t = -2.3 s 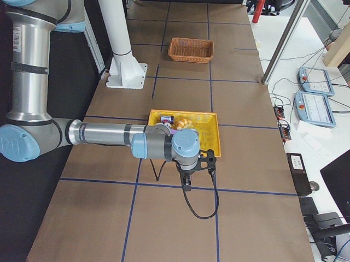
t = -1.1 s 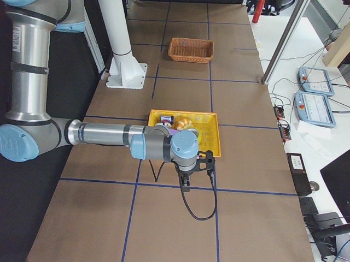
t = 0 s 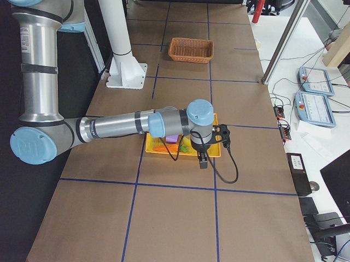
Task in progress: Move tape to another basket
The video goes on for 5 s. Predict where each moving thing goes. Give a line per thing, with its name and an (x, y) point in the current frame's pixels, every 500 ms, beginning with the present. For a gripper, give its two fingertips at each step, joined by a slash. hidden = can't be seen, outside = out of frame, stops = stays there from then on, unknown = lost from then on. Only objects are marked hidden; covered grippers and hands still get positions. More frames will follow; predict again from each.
robot's right gripper: (200, 147)/(203, 165) (205, 126)/(210, 142) (205, 118)/(207, 134) (201, 124)/(202, 138) (200, 131)/(200, 145) (199, 134)/(199, 147) (197, 133)/(198, 147) (192, 135)/(193, 149) (191, 137)/(191, 149) (190, 143)/(191, 146) (192, 138)/(193, 141)

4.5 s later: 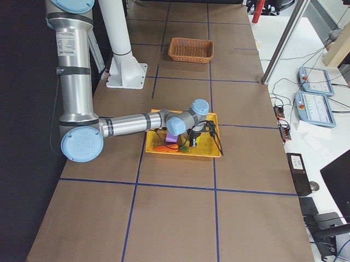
yellow tape roll: (192, 137) (194, 133) (201, 111) (206, 89) (201, 73) (195, 57) (188, 46) (179, 40) (166, 36) (160, 33) (159, 32)
robot's left gripper: outside outside outside (203, 4)/(202, 7) (201, 15)/(202, 16) (198, 20)/(200, 18) (192, 23)/(195, 18) (179, 21)/(186, 11) (171, 24)/(178, 13) (165, 27)/(173, 16) (161, 30)/(169, 19)
robot's right gripper: (190, 143)/(191, 146) (193, 137)/(193, 140) (200, 121)/(200, 125) (204, 93)/(203, 96) (199, 75)/(198, 78) (194, 63)/(193, 67) (186, 52)/(186, 55) (175, 45)/(174, 48) (162, 41)/(161, 44) (158, 38)/(158, 41) (158, 38)/(158, 41)

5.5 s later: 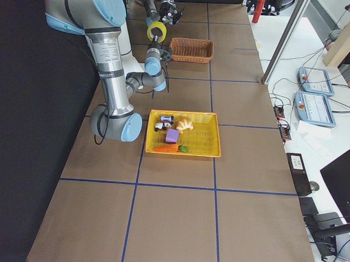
yellow tape roll: (156, 32) (157, 32) (157, 31) (157, 31) (157, 30) (165, 29) (172, 27) (180, 29) (187, 34) (189, 36) (189, 41)
robot's left gripper: (160, 30)/(168, 19) (159, 30)/(167, 19) (159, 30)/(166, 20) (160, 29)/(163, 24) (160, 27)/(162, 24) (164, 20)/(166, 17) (175, 22)/(177, 20) (184, 30)/(186, 28) (190, 36)/(191, 35) (190, 41)/(191, 41) (190, 46)/(191, 47)
robot's right gripper: (156, 38)/(155, 41) (155, 37)/(155, 40) (156, 37)/(156, 40) (157, 36)/(155, 41) (158, 33)/(155, 46) (159, 33)/(157, 47) (172, 37)/(171, 51) (192, 53)/(192, 67) (205, 73)/(206, 87) (211, 91)/(213, 103) (215, 103)/(219, 116)

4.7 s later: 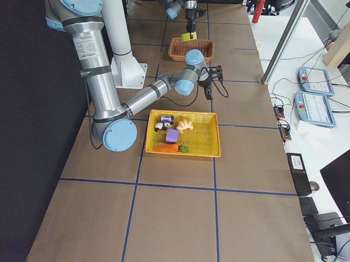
yellow tape roll: (189, 37) (189, 43) (189, 49) stops
robot's left gripper: (190, 43)/(191, 43) (190, 47)/(190, 48) (187, 51)/(188, 52) (191, 45)/(191, 49) (201, 28)/(200, 33) (204, 10)/(203, 15) (199, 4)/(198, 8) (194, 2)/(193, 6) (192, 0)/(191, 4) outside/(189, 2) outside
robot's right gripper: (213, 95)/(216, 107) (216, 108)/(221, 121) (214, 118)/(221, 132) (212, 124)/(218, 140) (208, 132)/(215, 149) (197, 156)/(203, 175) (186, 170)/(189, 190) (194, 165)/(195, 185) stops

